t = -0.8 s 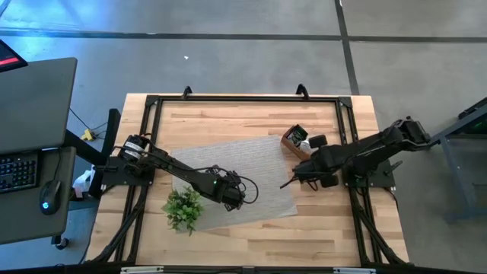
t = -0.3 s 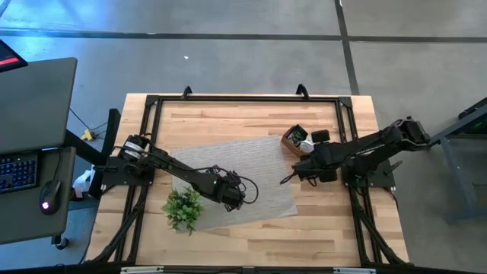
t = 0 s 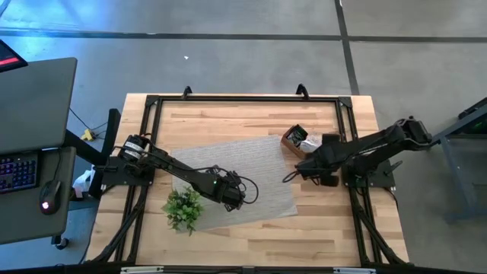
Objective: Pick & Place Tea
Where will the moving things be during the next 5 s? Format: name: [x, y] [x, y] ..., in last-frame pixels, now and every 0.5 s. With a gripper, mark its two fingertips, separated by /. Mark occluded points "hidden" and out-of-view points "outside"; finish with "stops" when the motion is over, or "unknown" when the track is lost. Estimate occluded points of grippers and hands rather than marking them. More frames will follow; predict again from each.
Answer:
robot's left gripper: [229, 186]/[229, 186] [229, 186]/[229, 186] [229, 186]/[229, 186] [229, 186]/[229, 186] [229, 185]/[229, 185] [200, 172]/[200, 172] [195, 164]/[195, 164] [189, 154]/[189, 154] [192, 148]/[192, 148] stops
robot's right gripper: [330, 159]/[330, 155] [330, 162]/[330, 162] [328, 161]/[328, 161] [316, 155]/[316, 155] [306, 153]/[307, 153] [313, 163]/[313, 162] [324, 160]/[324, 159] [317, 167]/[317, 167] [318, 166]/[318, 165] [315, 168]/[315, 168] [311, 170]/[311, 169]

